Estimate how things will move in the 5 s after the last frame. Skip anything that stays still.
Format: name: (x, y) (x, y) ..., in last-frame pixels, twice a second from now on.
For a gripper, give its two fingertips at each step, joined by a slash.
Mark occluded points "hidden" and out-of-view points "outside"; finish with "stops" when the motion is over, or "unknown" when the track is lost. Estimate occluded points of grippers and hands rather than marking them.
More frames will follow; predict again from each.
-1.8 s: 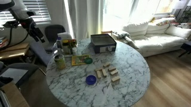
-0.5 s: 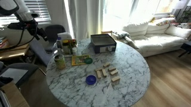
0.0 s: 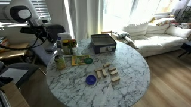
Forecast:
small white bottle: (63, 53) (63, 53) (63, 53) (63, 53) (63, 53) (63, 53) (63, 53) (63, 53) (62, 49) (60, 45) (61, 39)
gripper: (52, 43)/(44, 42) (53, 42)/(45, 42) (57, 42)/(49, 42) (60, 45)/(52, 44) (63, 46)/(55, 46) (64, 48)/(56, 47) (63, 49)/(56, 48) (62, 50)/(57, 49) (61, 49)/(58, 49) (60, 42)/(57, 42) (62, 33)/(58, 33)

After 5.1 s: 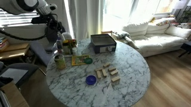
small white bottle: (62, 37) (62, 44) (65, 51) (69, 59) (70, 63) (71, 66) stops
gripper: (62, 33)/(59, 33) (62, 40)/(59, 40) (65, 44)/(62, 44) (71, 56)/(68, 55) (72, 61)/(69, 60) (73, 64)/(68, 61) (75, 61)/(69, 57) (69, 59)/(62, 55) (65, 60)/(58, 56) (62, 61)/(59, 59) (60, 60)/(59, 60)

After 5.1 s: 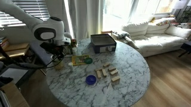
tin can with yellow-green label: (57, 60) (58, 54) (56, 44) (55, 42) (57, 43) (57, 45) (59, 47) (60, 50) (61, 52) stops
gripper: (60, 60)/(59, 60) (62, 55)/(61, 55) (59, 42)/(58, 42) (59, 42)/(58, 42) (60, 43)/(59, 43) (61, 43)/(60, 43) (61, 47)/(60, 47) (62, 49)/(61, 49) (64, 49)/(60, 48) (65, 44)/(58, 41) (70, 42)/(64, 38)

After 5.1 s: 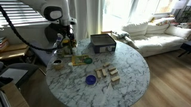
gripper: (72, 42)/(65, 39) (72, 43)/(66, 39) (79, 51)/(76, 46) (81, 59)/(81, 53) (82, 61)/(85, 55) (83, 61)/(87, 56) (84, 62)/(87, 57) (85, 63)/(88, 57) (86, 63)/(89, 58) stops

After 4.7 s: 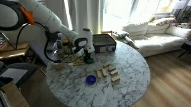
green lid: (90, 61) (90, 61) (91, 61) (105, 63) (114, 63) stops
gripper: (87, 63)/(89, 58) (87, 64)/(90, 58) (88, 64)/(90, 59) (88, 63)/(90, 59) (89, 60)/(90, 59) (89, 57)/(90, 53) (93, 57)/(96, 52) (102, 59)/(106, 54) (104, 61)/(107, 56) (104, 61)/(107, 56) (107, 60)/(107, 54)

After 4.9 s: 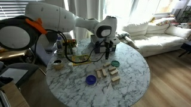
gripper: (107, 60)/(108, 54) (101, 66)/(99, 59) (86, 76)/(85, 69) (82, 80)/(83, 72) (84, 82)/(85, 73) (84, 82)/(86, 73) (84, 83)/(86, 74) (86, 84)/(88, 76) (87, 84)/(90, 75) stops

